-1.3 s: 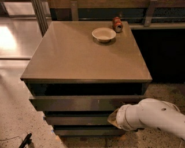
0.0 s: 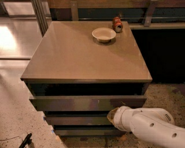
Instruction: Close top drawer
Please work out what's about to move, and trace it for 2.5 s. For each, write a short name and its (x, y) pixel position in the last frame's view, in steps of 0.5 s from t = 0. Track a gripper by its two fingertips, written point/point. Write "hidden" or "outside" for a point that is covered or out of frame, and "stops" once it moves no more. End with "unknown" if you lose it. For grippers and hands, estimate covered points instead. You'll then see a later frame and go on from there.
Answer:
robot gripper: (107, 116)/(107, 117) (106, 114)/(106, 115) (106, 112)/(106, 113) (105, 111)/(105, 113) (105, 111)/(105, 112) (108, 106)/(103, 114)

